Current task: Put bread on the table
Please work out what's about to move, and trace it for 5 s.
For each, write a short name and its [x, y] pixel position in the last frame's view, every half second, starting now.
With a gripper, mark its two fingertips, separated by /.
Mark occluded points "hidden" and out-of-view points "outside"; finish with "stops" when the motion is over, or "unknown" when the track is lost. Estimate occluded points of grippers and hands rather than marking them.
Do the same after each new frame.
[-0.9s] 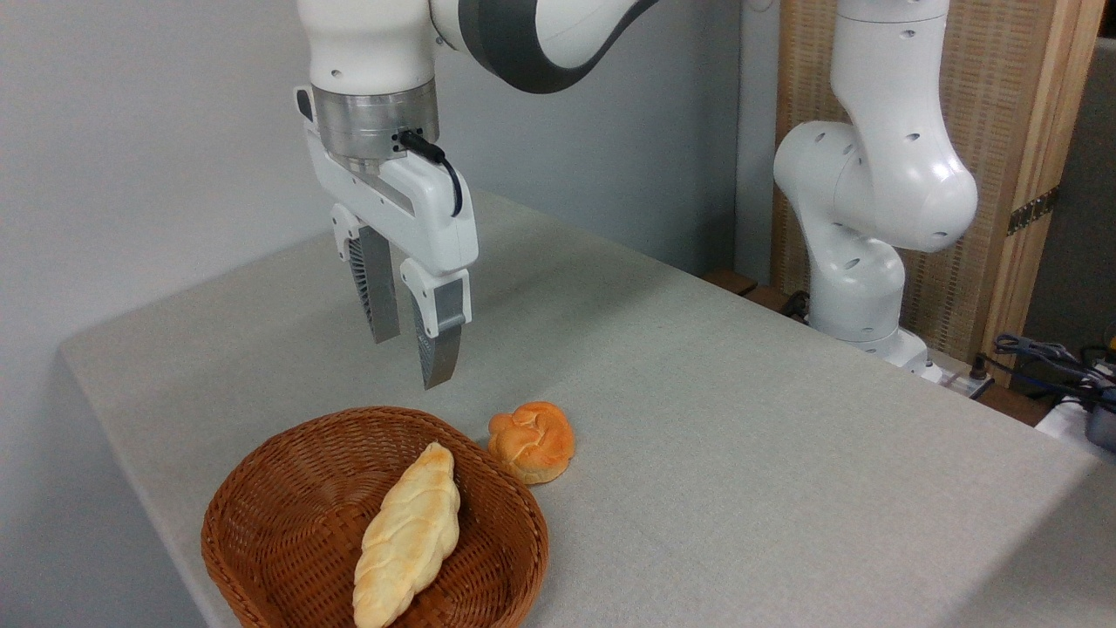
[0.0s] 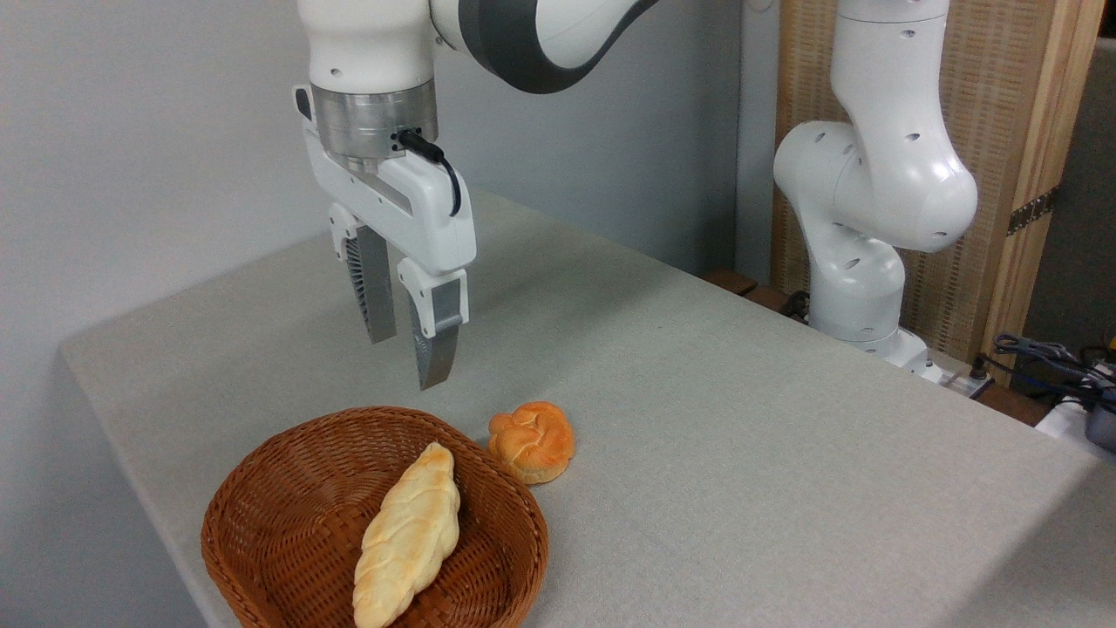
long braided bread: [408, 534] [408, 534] [408, 534] [407, 537] [403, 537] [388, 524] [373, 512] [363, 487] [374, 411] [436, 358] [480, 339]
robot gripper: [384, 338]/[432, 386] [364, 401]/[418, 454] [380, 471]/[457, 506] [369, 495]/[447, 527] [358, 512]/[436, 541] [353, 498]/[418, 525] [348, 484]/[400, 508] [346, 458]/[388, 480] [358, 382]/[398, 404] [422, 336]/[456, 353] [466, 321]/[496, 338]

